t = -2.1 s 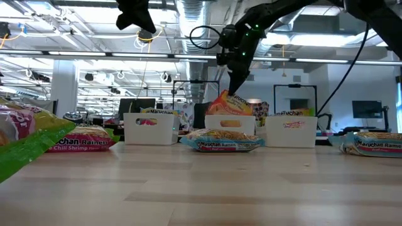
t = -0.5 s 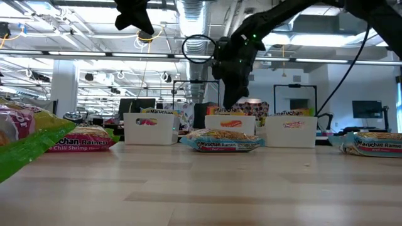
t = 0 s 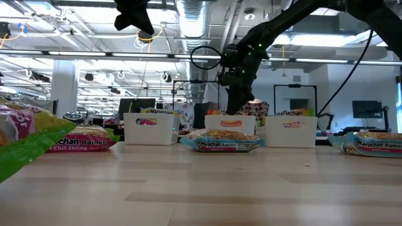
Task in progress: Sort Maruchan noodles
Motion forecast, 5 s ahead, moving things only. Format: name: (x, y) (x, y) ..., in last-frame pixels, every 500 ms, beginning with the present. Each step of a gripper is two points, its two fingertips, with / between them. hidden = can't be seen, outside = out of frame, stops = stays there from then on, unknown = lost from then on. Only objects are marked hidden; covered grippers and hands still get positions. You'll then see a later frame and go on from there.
blue ramen packet: (373, 144) (373, 144) (373, 144) (373, 144) (373, 144) (373, 144) (373, 144) (374, 144) (375, 142) (376, 131) (354, 101)
robot's left gripper: (153, 34)/(153, 34) (142, 43)/(142, 42) (130, 55)/(136, 49) (129, 54)/(134, 46) (130, 47)/(132, 38) (128, 41)/(130, 31) stops
robot's right gripper: (226, 113)/(229, 115) (223, 95)/(226, 98) (234, 76)/(235, 80) (247, 54)/(248, 60) (280, 7)/(281, 16) (347, 37)/(349, 44) (364, 90)/(372, 96) (351, 123)/(360, 124) (348, 147)/(356, 146) (354, 153)/(357, 153) (330, 125)/(330, 125)

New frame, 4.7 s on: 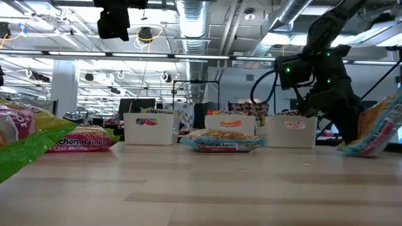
blue ramen packet: (377, 126) (339, 83) (274, 49) (232, 37) (214, 38) (213, 40) (216, 43) (202, 57) (177, 69) (160, 74) (154, 96)
robot's left gripper: (128, 39)/(129, 28) (129, 39)/(130, 28) (173, 24)/(178, 13) (176, 30)/(181, 20) (187, 38)/(192, 28) (195, 46)/(200, 35) (197, 41)/(198, 39) (190, 50)/(190, 50) (162, 70)/(162, 70) (151, 62)/(151, 62) (142, 91)/(142, 90)
robot's right gripper: (352, 147)/(352, 147) (304, 102)/(305, 102) (238, 49)/(238, 49) (212, 36)/(212, 36) (195, 35)/(196, 35) (194, 32)/(194, 32) (194, 31)/(196, 33) (204, 26)/(208, 30) (227, 30)/(230, 33) (235, 37)/(238, 40) (230, 34)/(233, 37)

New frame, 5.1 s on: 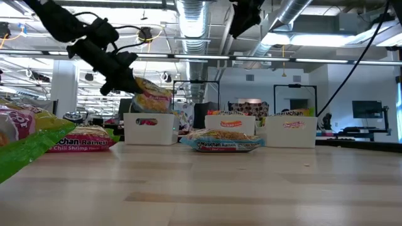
blue ramen packet: (153, 100) (153, 108) (153, 116) (153, 119) (153, 121) stops
robot's left gripper: (142, 92)/(142, 92) (146, 108)/(147, 107) (142, 113)/(145, 112) (141, 115)/(147, 111) (138, 88)/(143, 84) (137, 31)/(138, 21) outside (105, 11)/outside (84, 38)/(82, 11) (43, 70)/(35, 36) outside
robot's right gripper: (229, 34)/(233, 37) (229, 34)/(233, 37) (229, 34)/(232, 37) (229, 34)/(233, 37) (234, 36)/(236, 39) (253, 35)/(253, 42) (252, 28)/(253, 37) (254, 2)/(255, 17) outside outside outside

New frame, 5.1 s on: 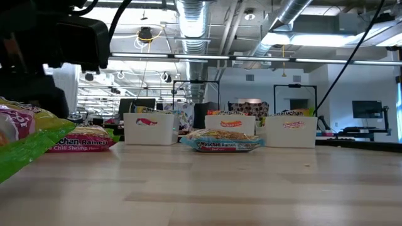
green and pink shrimp ramen packet: (13, 135) (6, 144) (13, 130) (45, 123) (49, 121) (48, 121) (48, 121) (48, 124) (48, 126) (51, 131) (50, 133)
robot's left gripper: outside outside outside (53, 51)/(53, 51) (53, 48)/(53, 48) (53, 48)/(53, 48) (50, 52)/(50, 52) (55, 55)/(55, 55) (59, 57)/(59, 57) (64, 64)/(64, 64) (83, 65)/(83, 65)
robot's right gripper: outside outside outside outside outside outside outside outside/(171, 37) (142, 13)/(146, 55) (119, 35)/(129, 77) (110, 53)/(124, 99)

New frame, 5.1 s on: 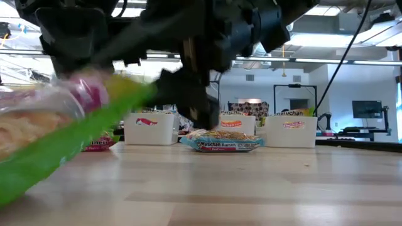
green and pink shrimp ramen packet: (50, 133) (58, 151) (110, 151) (225, 116) (271, 100) (287, 82) (290, 91) (289, 107) (288, 117) stops
robot's left gripper: (87, 60)/(87, 60) (109, 45)/(109, 45) (100, 37)/(100, 37) (139, 50)/(139, 50) (174, 58)/(174, 58) (193, 54)/(193, 54) (194, 61)/(194, 61) (193, 65)/(193, 65) stops
robot's right gripper: (112, 60)/(126, 106) (135, 125)/(136, 129) (199, 123)/(199, 123) (250, 73)/(250, 73) (275, 64)/(275, 64) (291, 57)/(291, 57) (296, 69)/(296, 69) (289, 90)/(289, 90) (288, 100)/(288, 100) (289, 95)/(291, 96) (296, 78)/(302, 81)

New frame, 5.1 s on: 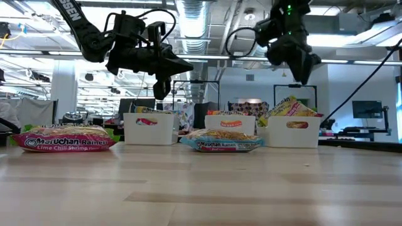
robot's left gripper: (192, 66)/(192, 66) (192, 66)/(192, 66) (192, 68)/(192, 68) (191, 70)/(191, 70) (188, 69)/(188, 69) (177, 43)/(177, 43) (147, 32)/(147, 32) (85, 5)/(84, 1) (26, 34)/(17, 11) outside outside
robot's right gripper: (300, 82)/(306, 85) (303, 105)/(310, 107) (298, 119)/(306, 120) (292, 123)/(300, 125) (292, 107)/(299, 109) (271, 80)/(276, 83) (270, 71)/(273, 76) (263, 62)/(269, 68) (261, 38)/(268, 48) (244, 3)/(251, 20) (244, 2)/(252, 18)

